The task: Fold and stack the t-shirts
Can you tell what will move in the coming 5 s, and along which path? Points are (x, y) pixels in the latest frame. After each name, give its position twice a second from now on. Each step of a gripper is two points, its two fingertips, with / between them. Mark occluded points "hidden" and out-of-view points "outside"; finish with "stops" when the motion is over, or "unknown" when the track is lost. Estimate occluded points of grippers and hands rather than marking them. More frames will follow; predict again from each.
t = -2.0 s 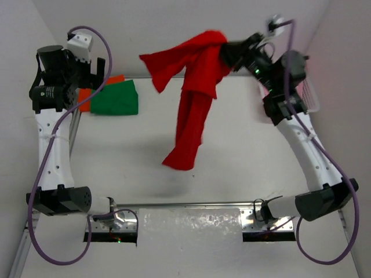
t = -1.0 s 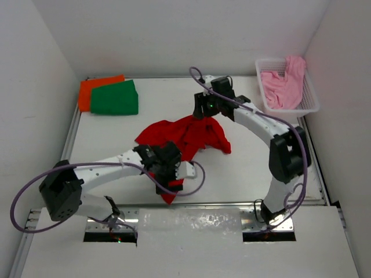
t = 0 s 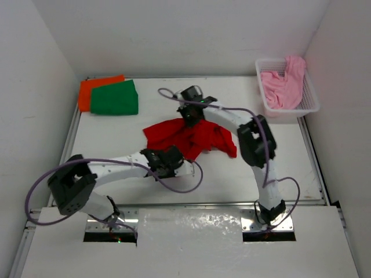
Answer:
red t-shirt: (187, 139) (199, 128) (212, 117) (204, 133) (210, 139) (208, 138) (208, 138) (206, 129) (205, 122) stops
robot's left gripper: (160, 170)/(161, 172) (142, 121)/(143, 122) (92, 70)/(94, 72) (93, 76)/(96, 77) (147, 118)/(148, 119) (147, 132)/(148, 133) (141, 140)/(142, 141) (142, 143)/(143, 145) (145, 145)/(147, 147) (145, 145)/(147, 148) (136, 166)/(140, 178)
robot's right gripper: (189, 124)/(189, 124) (249, 83)/(249, 83) (309, 63)/(310, 63) (302, 57)/(303, 57) (219, 71)/(231, 66) (224, 100)/(242, 97) (227, 160)/(228, 160) (213, 114)/(217, 114) (231, 134)/(243, 132) (235, 157)/(238, 157) (238, 159)/(238, 159)

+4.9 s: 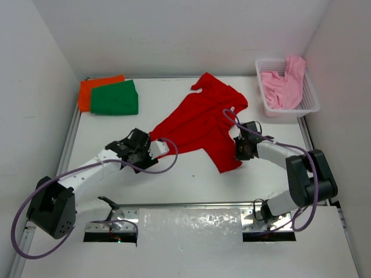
red t-shirt: (204, 122) (203, 124) (204, 125) (204, 122) (198, 89) (209, 81) (198, 116) (195, 125) (195, 125) (197, 122) (197, 120)
robot's left gripper: (138, 156)/(143, 167) (134, 158)/(140, 171) (135, 162)/(136, 163) (134, 151)/(134, 152) (137, 54)/(138, 55) (135, 54)/(136, 55) (123, 144)/(124, 145) (122, 158)/(123, 159) (135, 127)/(135, 128) (134, 125)/(135, 126) (127, 117)/(134, 123)
robot's right gripper: (236, 158)/(237, 158) (240, 160)/(240, 160) (241, 160)/(241, 160) (243, 155)/(243, 155) (263, 53)/(263, 53) (269, 69)/(270, 69) (251, 160)/(251, 160) (247, 166)/(247, 166) (247, 134)/(247, 134) (248, 121)/(248, 121) (238, 120)/(245, 120)

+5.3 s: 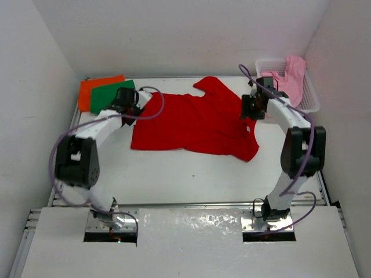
red t-shirt: (197, 120) (197, 120) (197, 123) (196, 131) (194, 143) stops
robot's left gripper: (124, 112)/(131, 119) (134, 140)/(137, 150) (135, 144)/(135, 145) (128, 159)/(128, 160) (122, 171)/(124, 176) (145, 114)/(149, 121) (224, 157)/(223, 166) (236, 158)/(235, 167) (238, 160)/(238, 166) (239, 161)/(240, 162) (230, 152)/(230, 153)
robot's right gripper: (241, 119)/(251, 119) (238, 151)/(248, 152) (248, 156)/(249, 156) (253, 166)/(254, 166) (250, 181)/(256, 183) (259, 144)/(261, 145) (242, 140)/(249, 143) (241, 144)/(248, 147) (242, 146)/(247, 149) (244, 147)/(245, 148) (248, 147)/(248, 147)

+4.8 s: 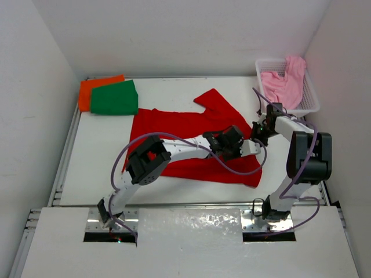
robot's left gripper: (234, 155)/(234, 156) (236, 156)/(236, 162) (240, 160)/(240, 167) (241, 160)/(241, 168) (241, 159)/(242, 163) (242, 158)/(242, 159) (233, 154)/(233, 155) (227, 159)/(227, 160) (216, 170)/(215, 171) stops
robot's right gripper: (246, 148)/(247, 148) (248, 147)/(248, 147) (248, 148)/(248, 148) (248, 148)/(248, 148) (248, 148)/(248, 148) (248, 148)/(248, 148) (250, 147)/(250, 147) (247, 160)/(247, 160) (239, 166)/(248, 168) (240, 164)/(244, 165) (236, 171)/(241, 172)

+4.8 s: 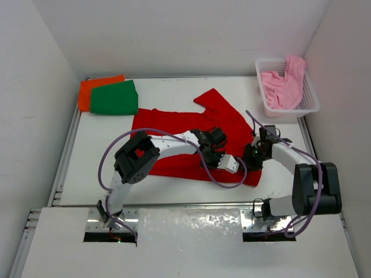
robot's left gripper: (213, 169)/(213, 170) (214, 169)/(213, 170) (214, 168)/(214, 169) (220, 166)/(219, 167) (215, 170)/(212, 178) (197, 131)/(198, 144) (124, 137)/(132, 143) (131, 149)/(136, 152) (133, 150)/(134, 150) (132, 147)/(134, 148) (130, 148)/(132, 150)
robot's right gripper: (238, 169)/(241, 170) (237, 172)/(240, 172) (243, 167)/(244, 167) (250, 178)/(250, 178) (247, 180)/(248, 180) (248, 168)/(259, 170) (247, 181)/(260, 186) (246, 182)/(257, 189) (249, 184)/(251, 185) stops

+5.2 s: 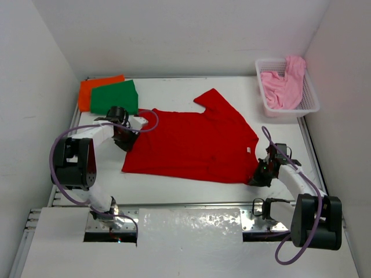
robot's left gripper: (129, 148)/(132, 150) (130, 146)/(131, 147) (129, 143)/(130, 143) (124, 142)/(130, 147) (129, 167)/(132, 175) (127, 162)/(130, 172) (127, 169)/(128, 170) (127, 173)/(130, 181) (106, 135)/(118, 143) (116, 129)/(129, 129) (120, 127)/(133, 126)
robot's right gripper: (249, 183)/(249, 183) (249, 183)/(250, 183) (250, 183)/(250, 183) (250, 183)/(250, 183) (250, 183)/(250, 183) (250, 183)/(250, 183) (254, 181)/(255, 181) (254, 181)/(259, 184) (262, 126)/(276, 131) (211, 89)/(223, 89) (206, 92)/(217, 92)

